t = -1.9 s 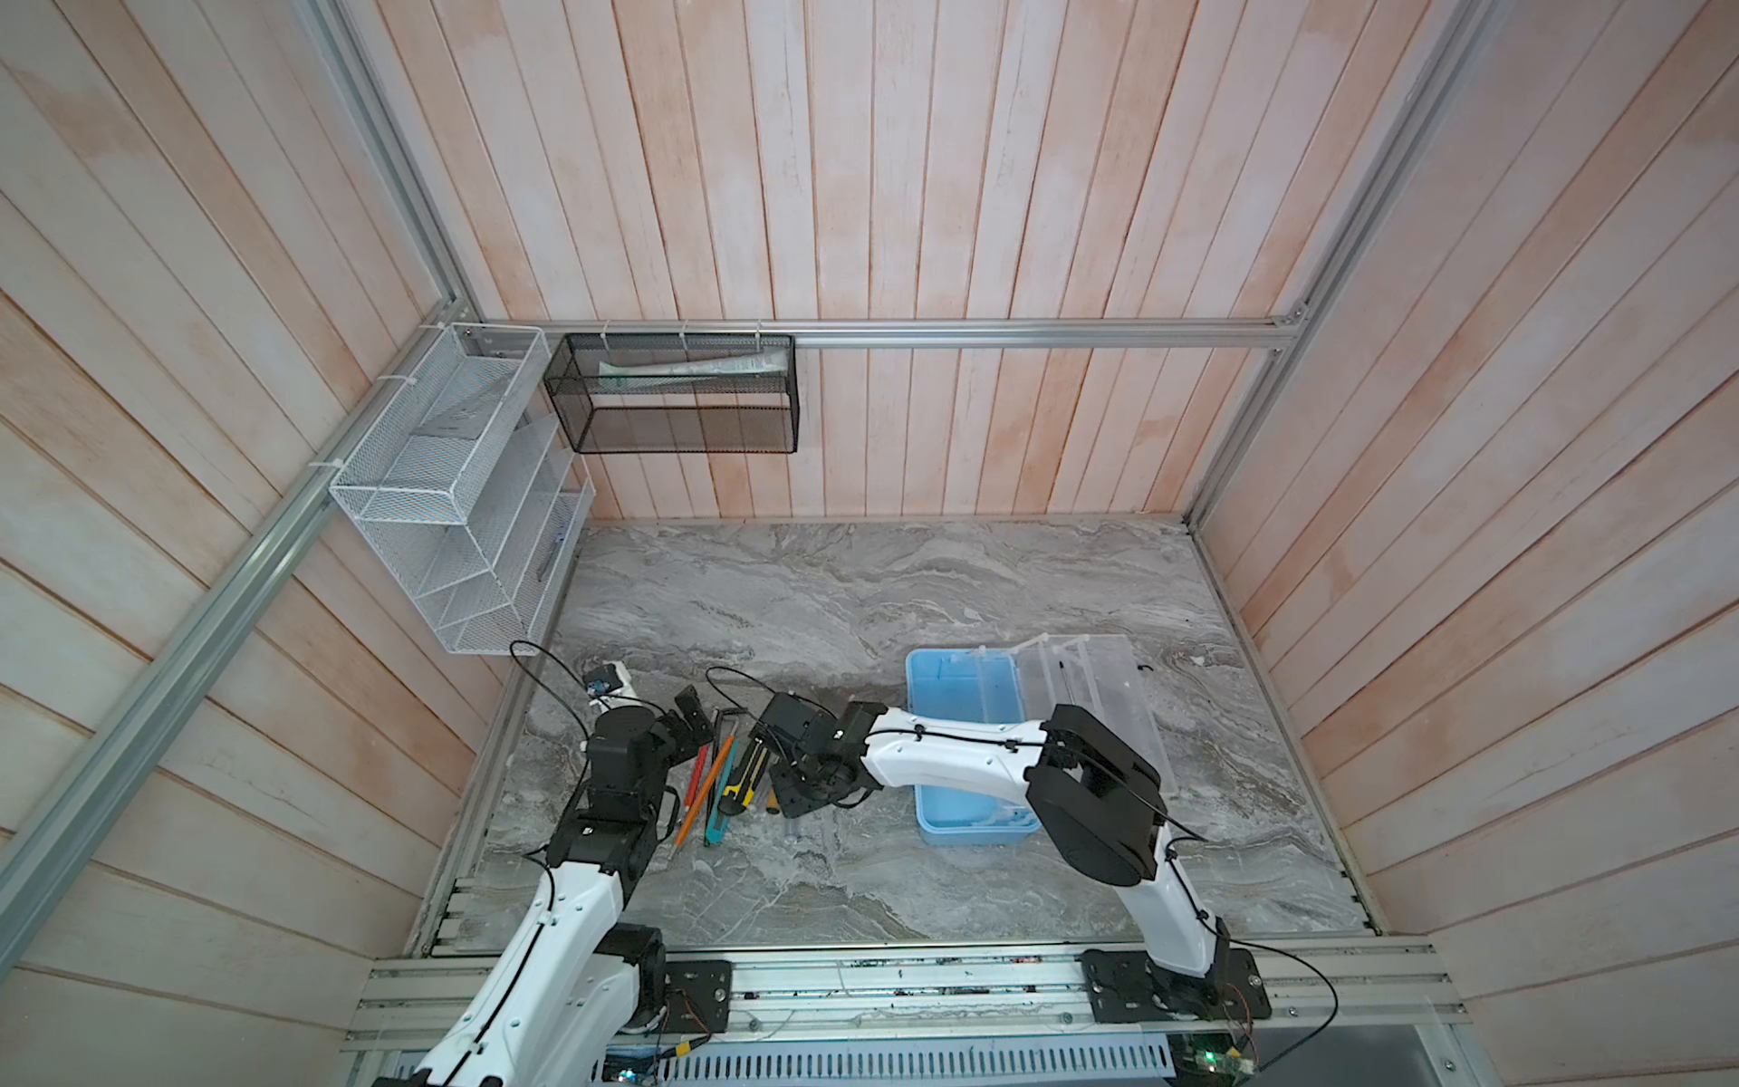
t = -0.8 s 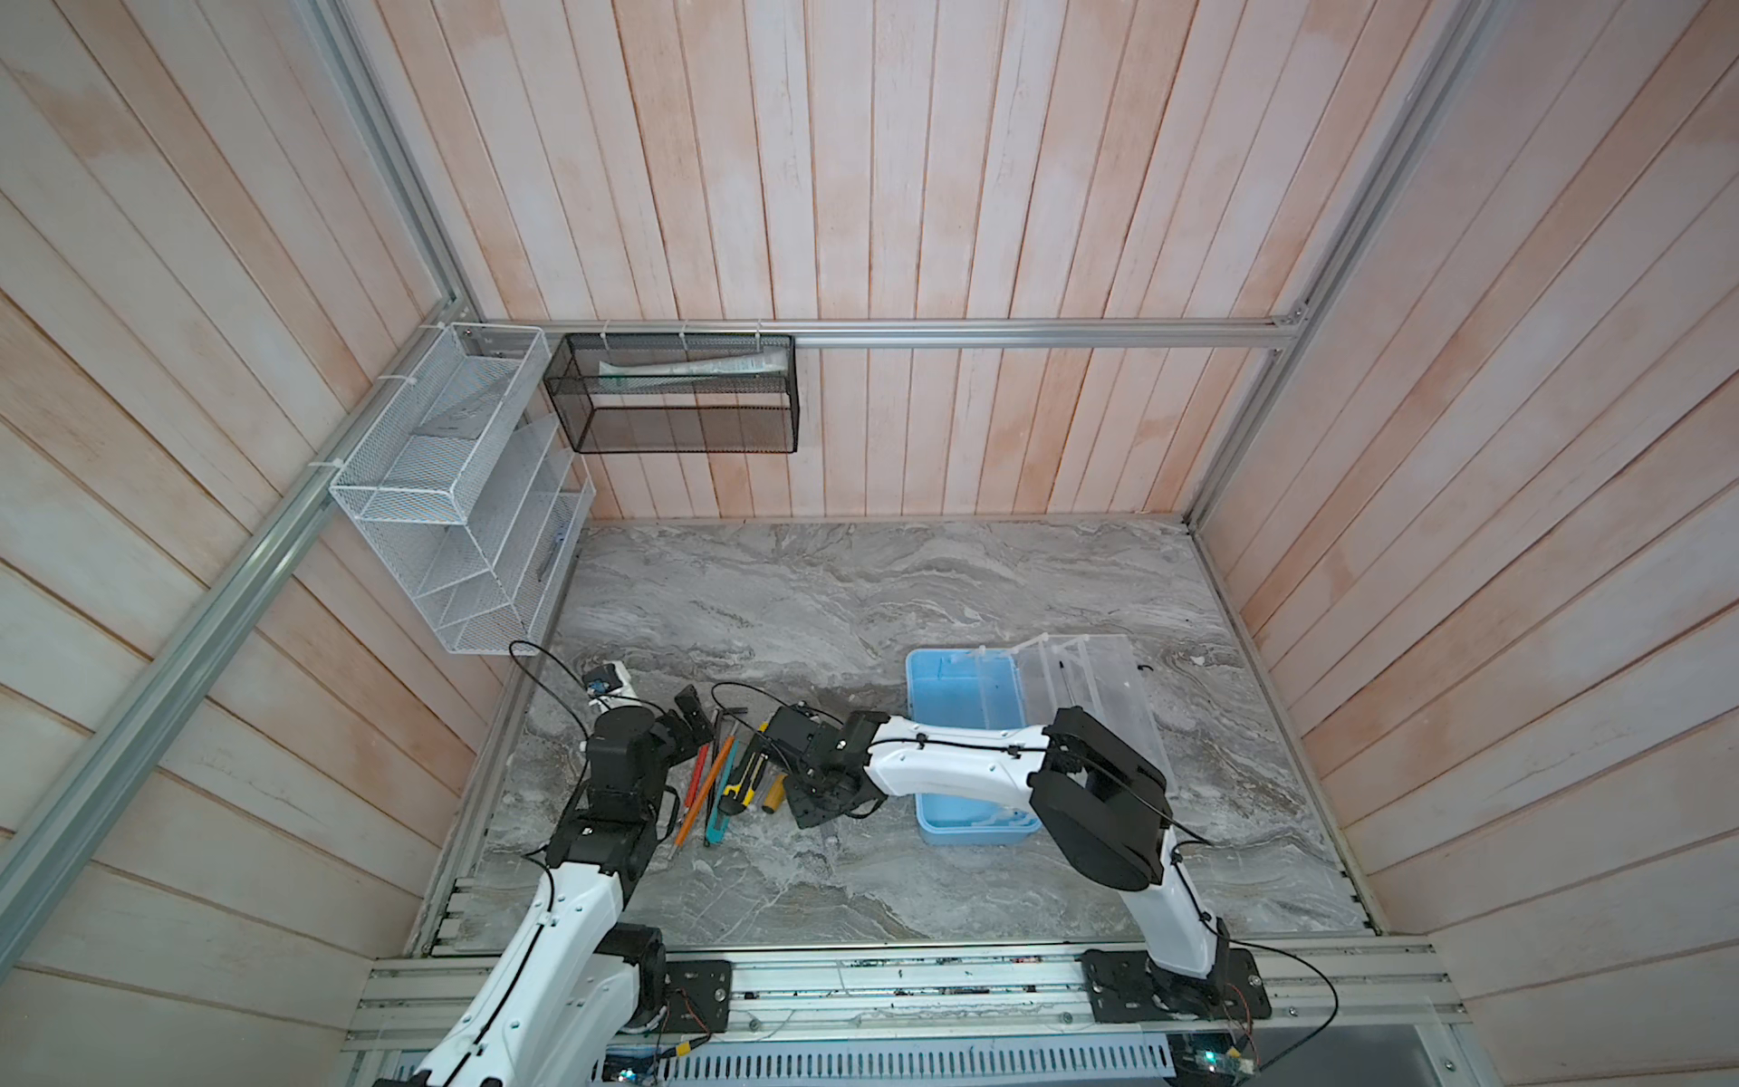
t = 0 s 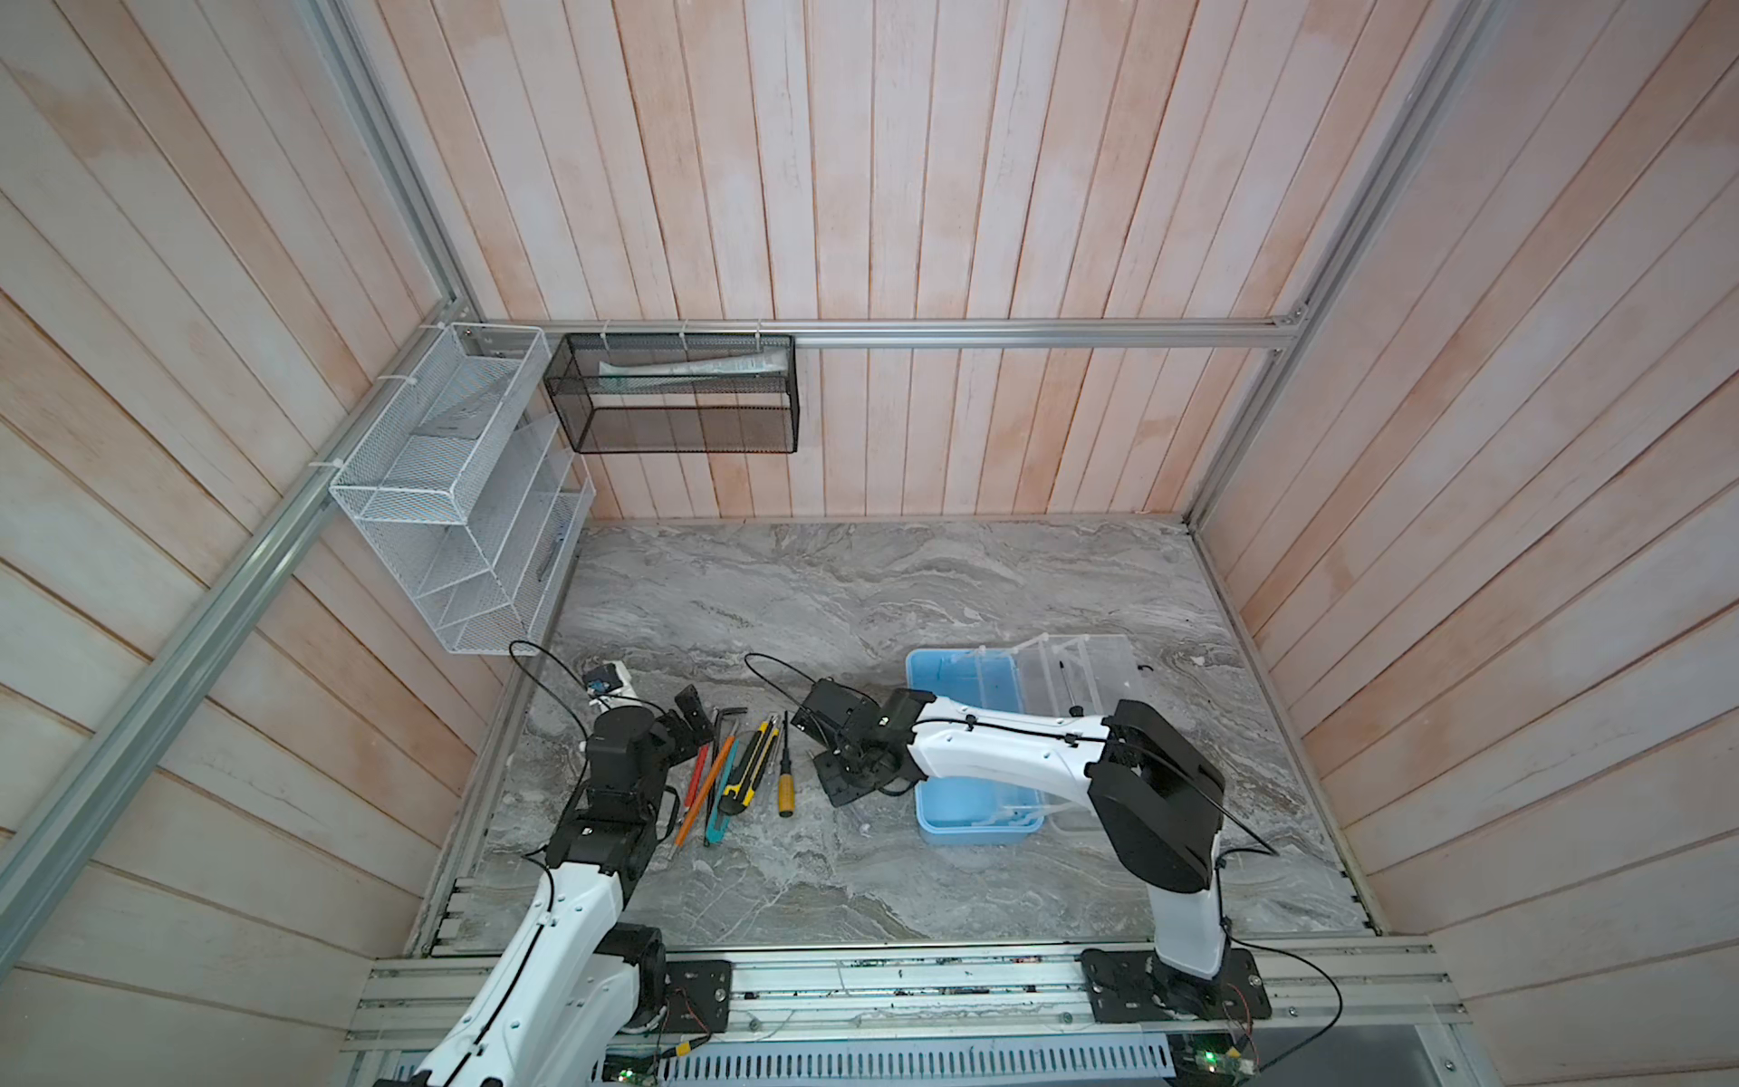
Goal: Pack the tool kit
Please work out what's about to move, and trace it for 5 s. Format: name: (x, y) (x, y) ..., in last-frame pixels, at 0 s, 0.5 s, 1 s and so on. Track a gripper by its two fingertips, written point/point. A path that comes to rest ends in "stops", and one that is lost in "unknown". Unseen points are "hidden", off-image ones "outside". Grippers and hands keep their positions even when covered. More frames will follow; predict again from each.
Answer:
robot's right gripper: (836, 781)/(853, 773) (830, 802)/(850, 790) (835, 804)/(850, 795) (842, 796)/(848, 792) (868, 717)/(875, 715) (990, 668)/(997, 667) (1088, 695)/(1096, 695) (1091, 711)/(1099, 710) (1080, 705)/(1103, 704) (921, 691)/(945, 684) (803, 772)/(830, 761)

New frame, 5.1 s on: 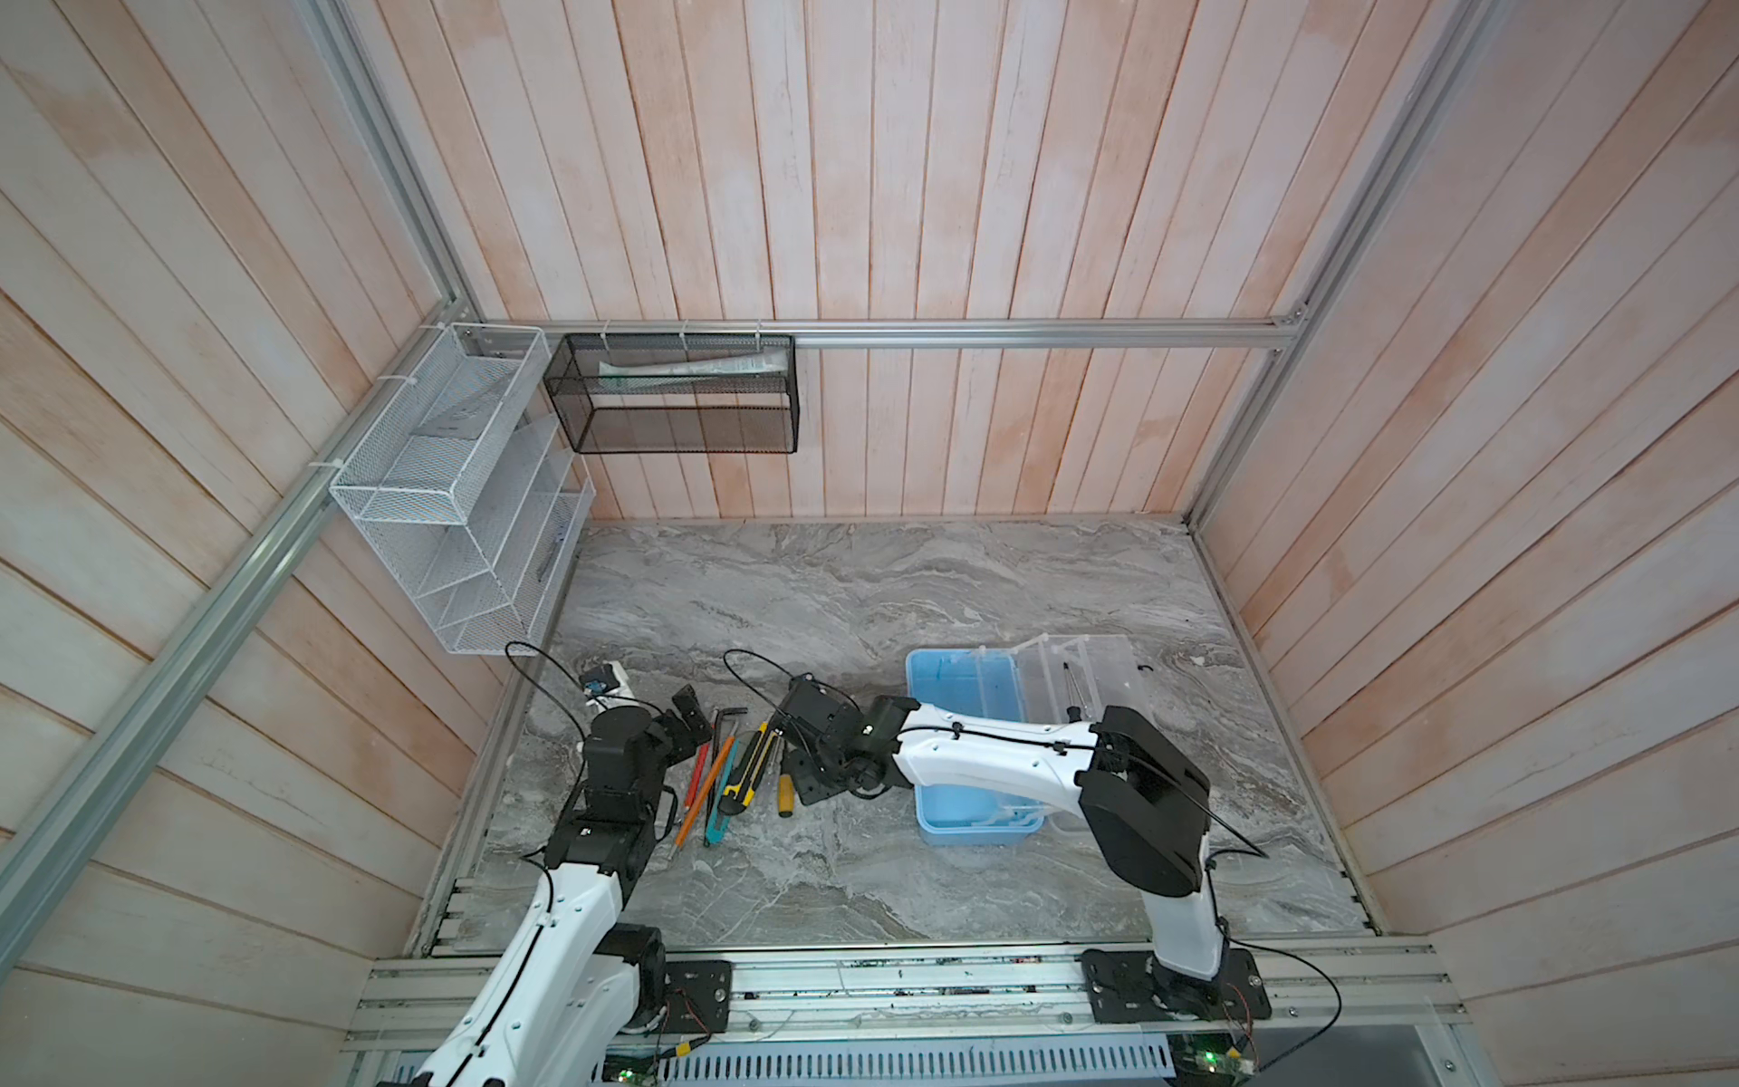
orange-handled screwdriver: (785, 772) (785, 772) (786, 772) (791, 771) (808, 767) (839, 757) (904, 714) (1005, 698) (1114, 692) stops
robot's right gripper: (798, 778)/(825, 767) (767, 782)/(794, 771) (785, 786)/(810, 776) (785, 788)/(809, 778) (801, 777)/(811, 774) (833, 770)/(841, 767) (889, 724)/(898, 722) (1038, 665)/(1048, 665) (1130, 685)/(1140, 686) (1116, 698)/(1126, 699) (1110, 703)/(1121, 704)

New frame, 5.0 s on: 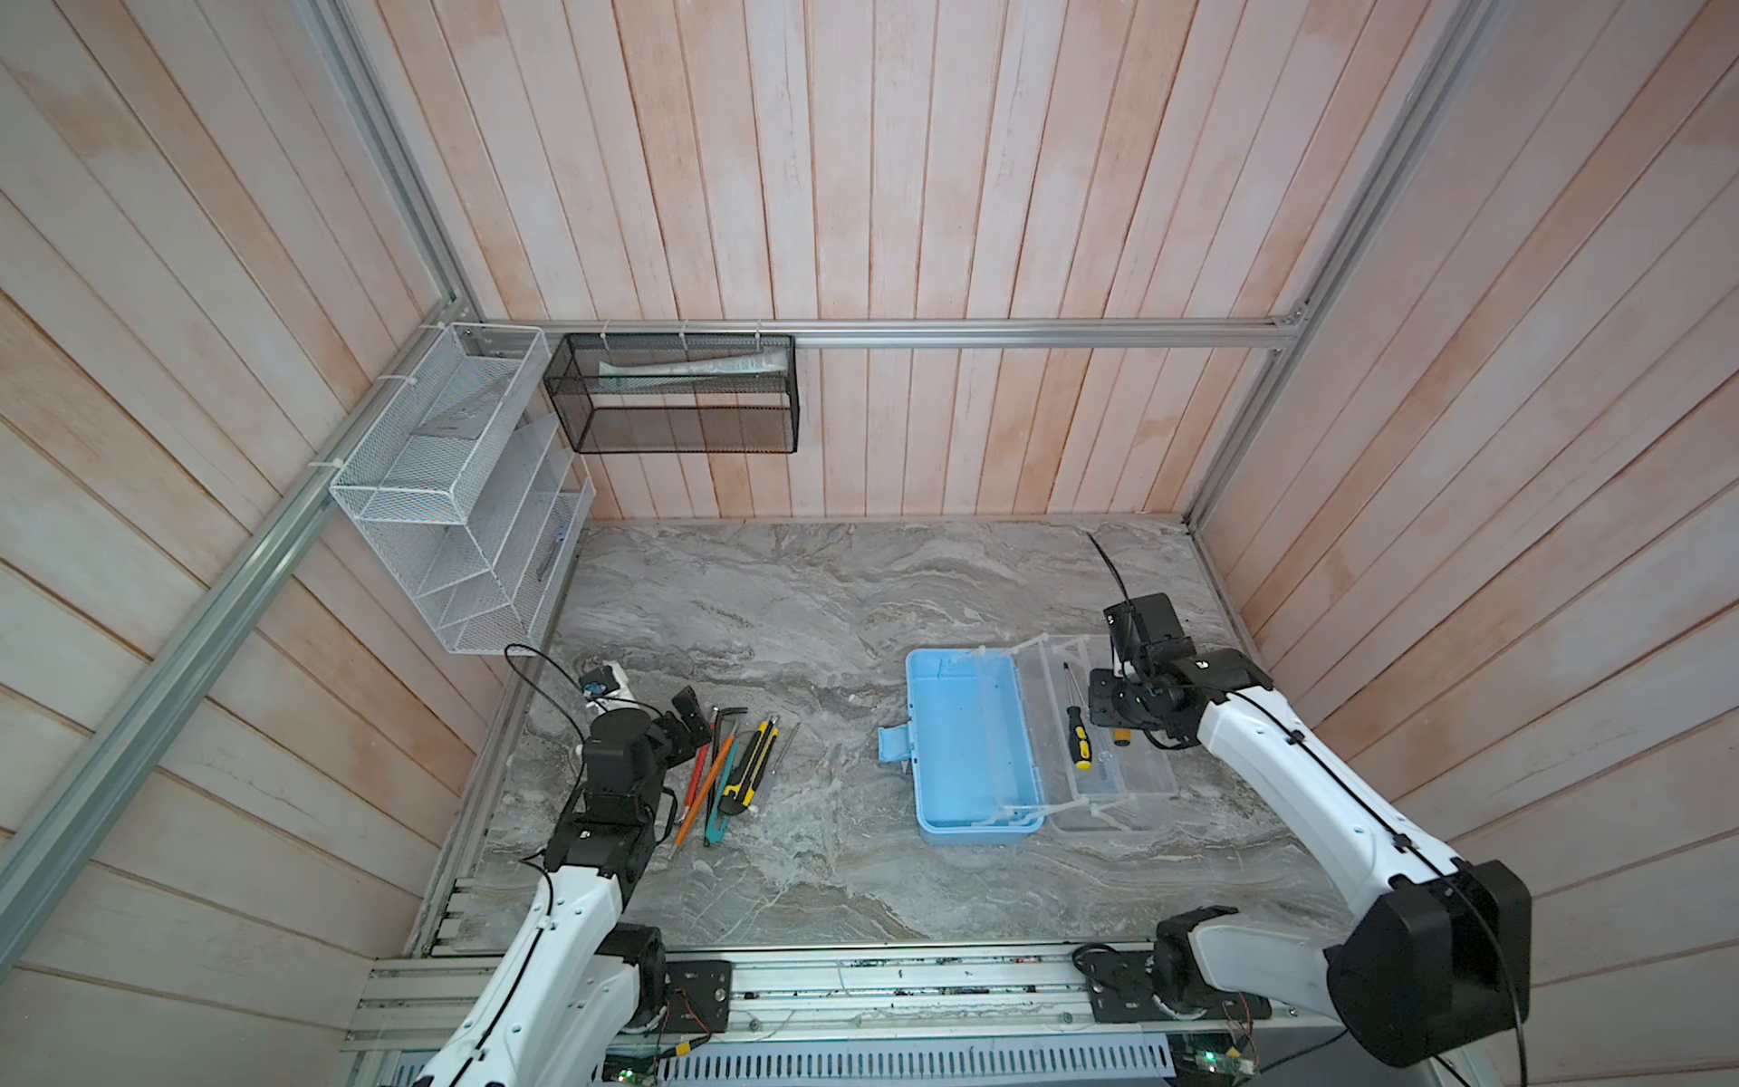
robot's right gripper: (1110, 703)/(1121, 704) (1081, 672)/(1103, 672) (856, 725)/(877, 721) (778, 763)/(801, 755) (766, 767)/(789, 759) (758, 772)/(782, 762) (772, 785)/(795, 774) (785, 787)/(802, 777) (811, 777)/(816, 774) (893, 710)/(899, 708) (1049, 667)/(1056, 667)

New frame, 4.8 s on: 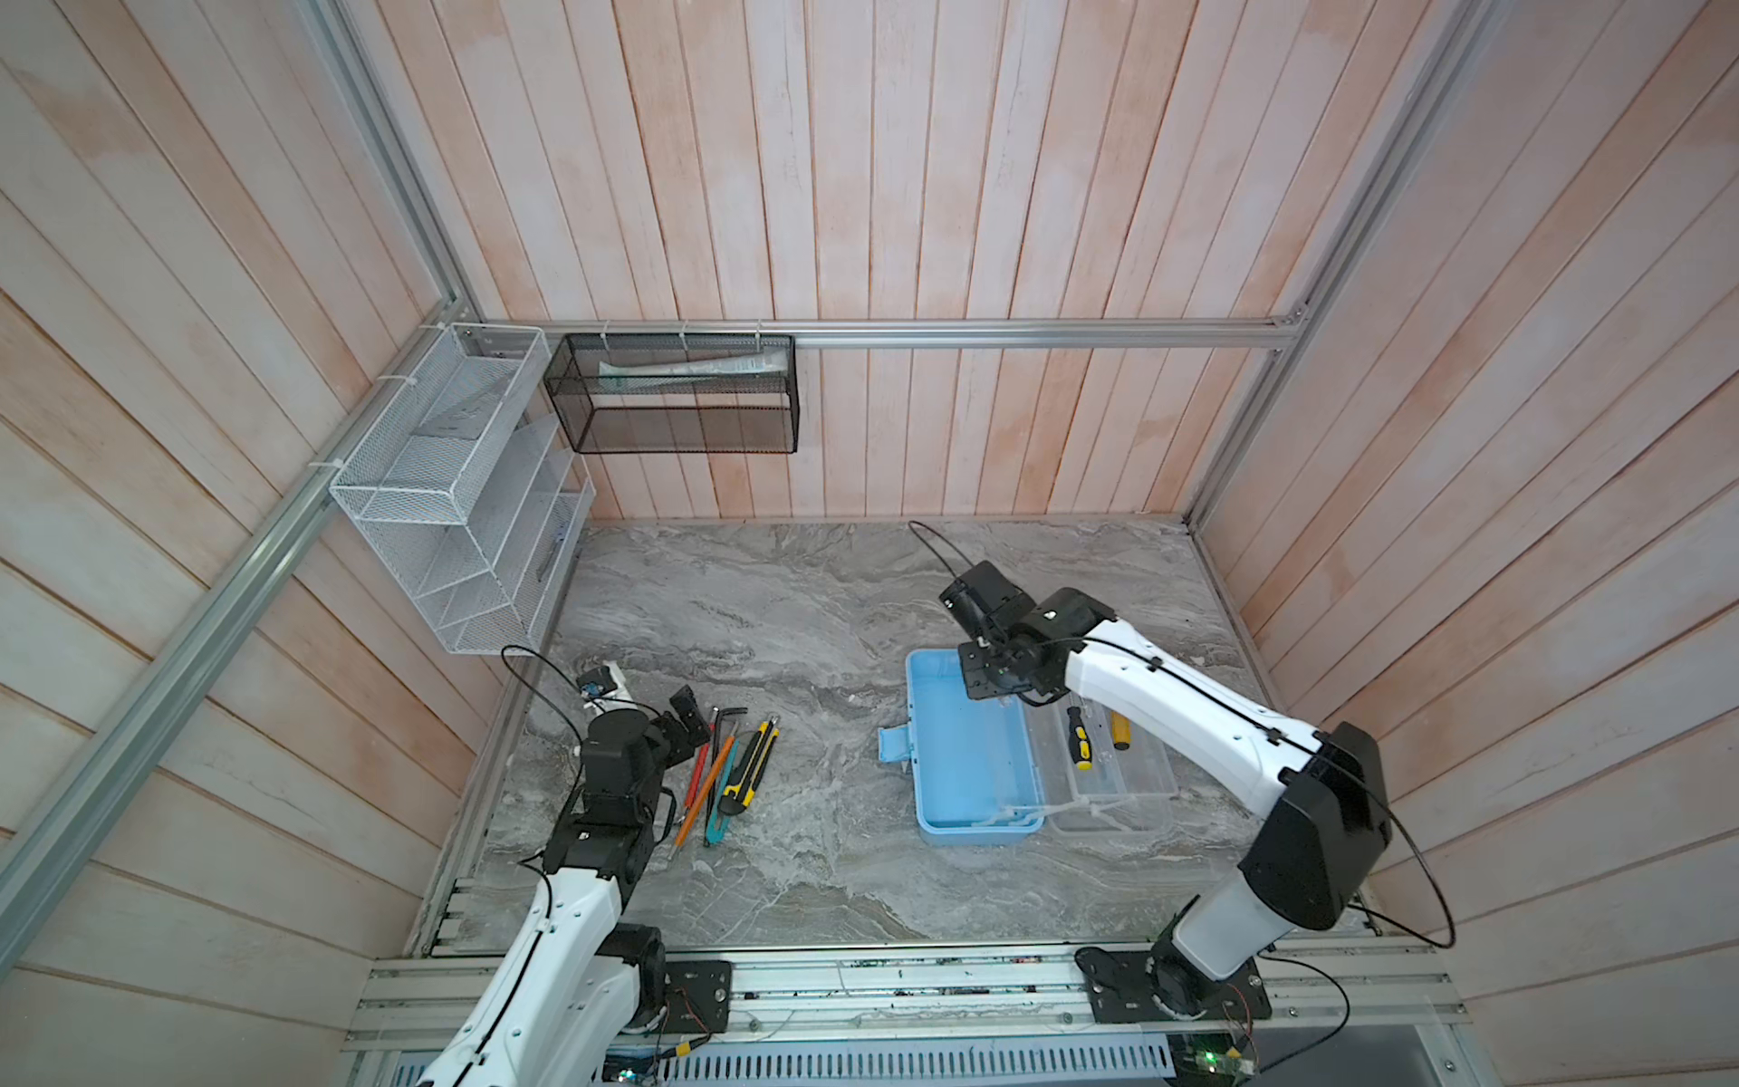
robot's left gripper: (625, 719)/(688, 690) (626, 720)/(689, 692) (626, 720)/(689, 692) (626, 720)/(689, 692) (647, 725)/(707, 696) (669, 763)/(726, 728) (685, 774)/(738, 736) (721, 776)/(769, 738) (670, 756)/(722, 713) (614, 759)/(672, 714) (608, 754)/(669, 712)
robot's right gripper: (991, 672)/(998, 671) (1122, 680)/(1130, 680) (1138, 705)/(1146, 705) (1128, 704)/(1145, 705) (1080, 674)/(1099, 675) (882, 710)/(898, 705) (878, 722)/(897, 716) (878, 723)/(900, 717) (806, 761)/(832, 755) (771, 771)/(801, 763) (753, 761)/(783, 753)

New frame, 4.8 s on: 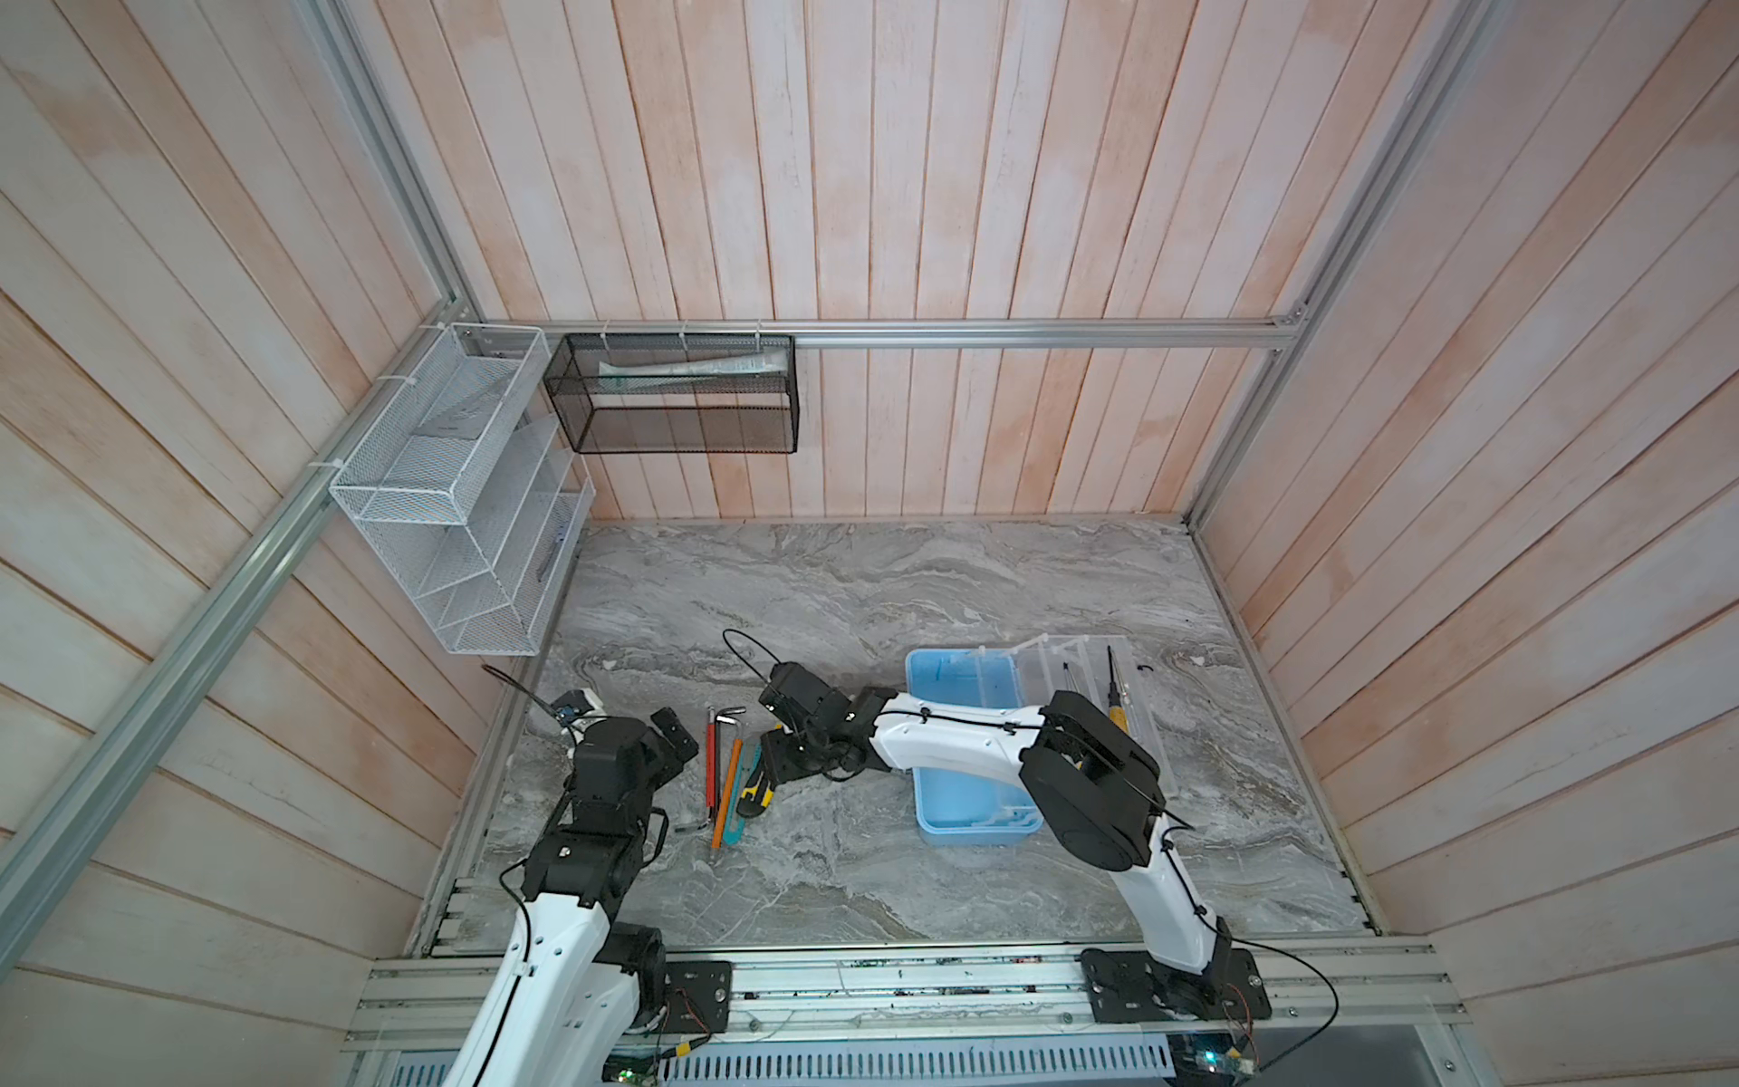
yellow and black utility knife: (764, 769) (775, 768) (786, 767) (803, 762) (826, 751) (876, 730) (963, 702) (1020, 725) (1011, 736) stops
robot's right gripper: (761, 764)/(790, 756) (764, 763)/(794, 751) (783, 770)/(812, 754) (786, 766)/(805, 754) (805, 765)/(823, 755) (844, 716)/(864, 710) (956, 692)/(978, 691) (1010, 714)/(1032, 714) (996, 717)/(1027, 717) (846, 719)/(875, 713) (742, 768)/(769, 758)

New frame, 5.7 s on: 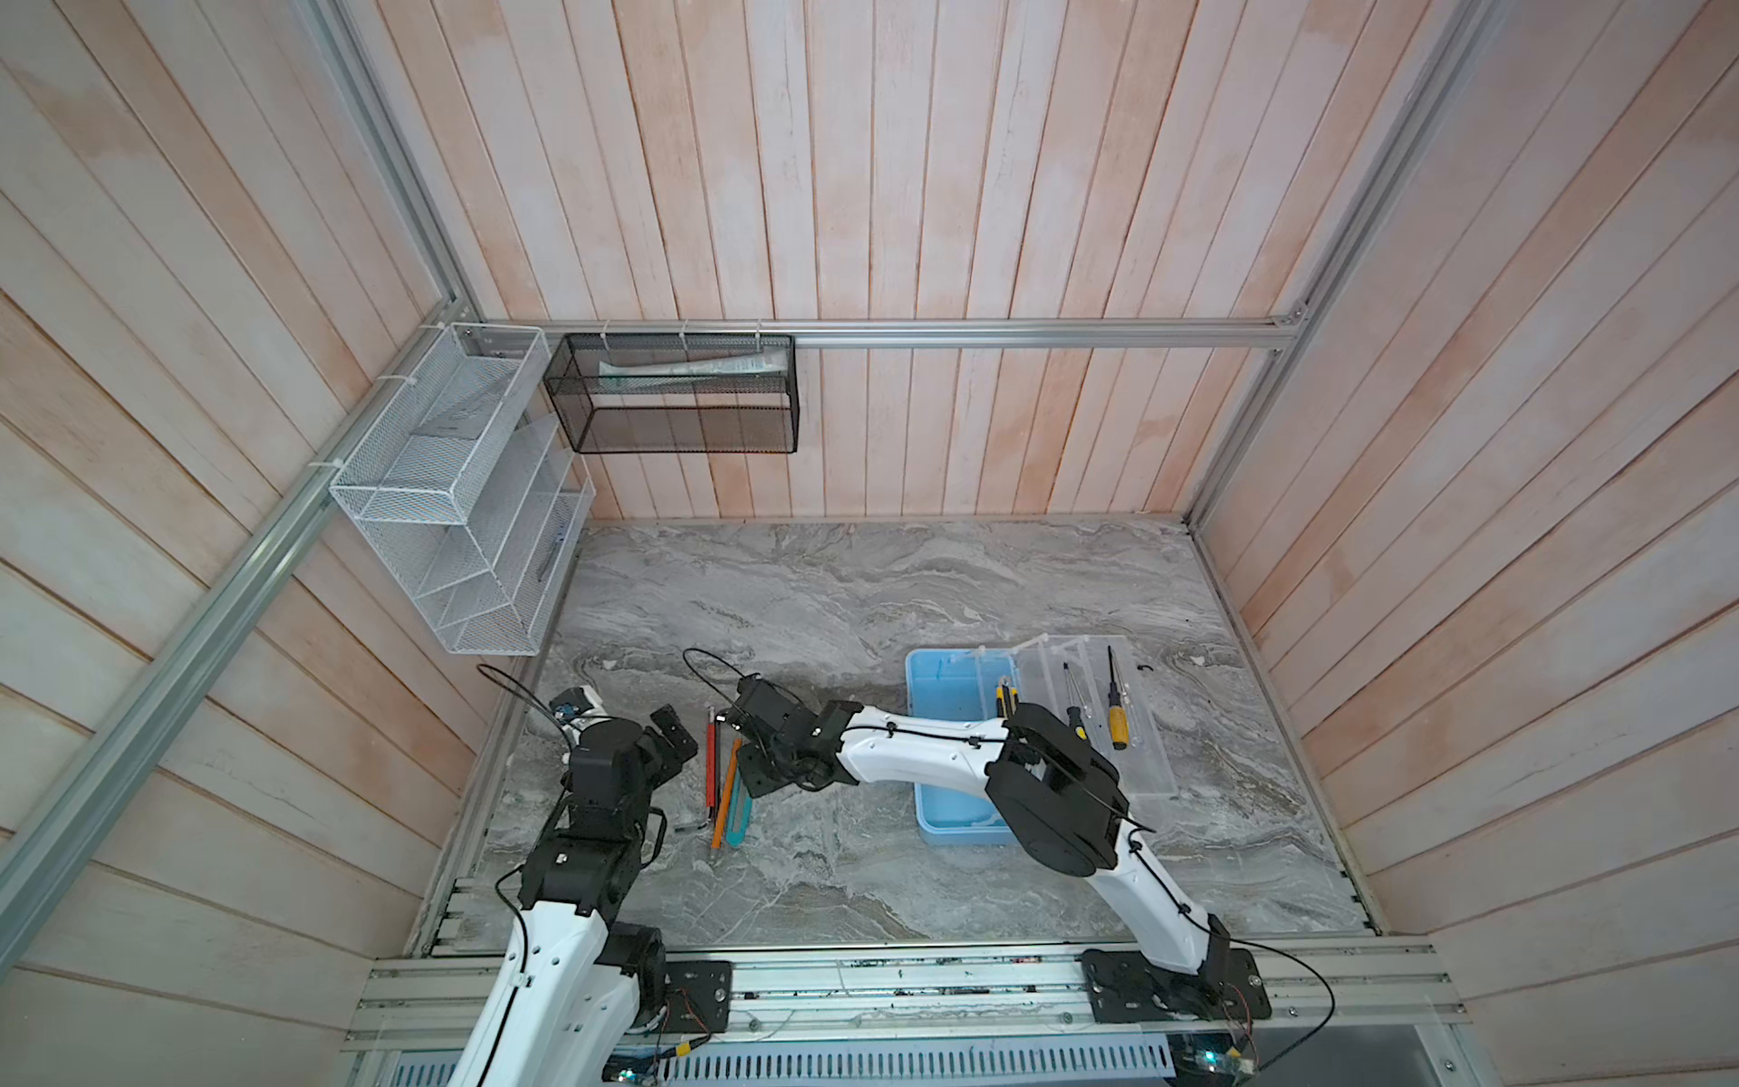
teal utility knife: (744, 791) (774, 785) (783, 783) (785, 780) (787, 778) (796, 772) (811, 762) (826, 753) (904, 752) (983, 751) (1030, 750)
robot's right gripper: (742, 773)/(766, 763) (778, 767)/(800, 755) (771, 765)/(800, 755) (761, 780)/(790, 769) (752, 774)/(780, 759) (759, 772)/(777, 760) (779, 767)/(793, 757) (799, 732)/(815, 724) (917, 688)/(935, 684) (1006, 702)/(1024, 702) (1011, 713)/(1033, 713)

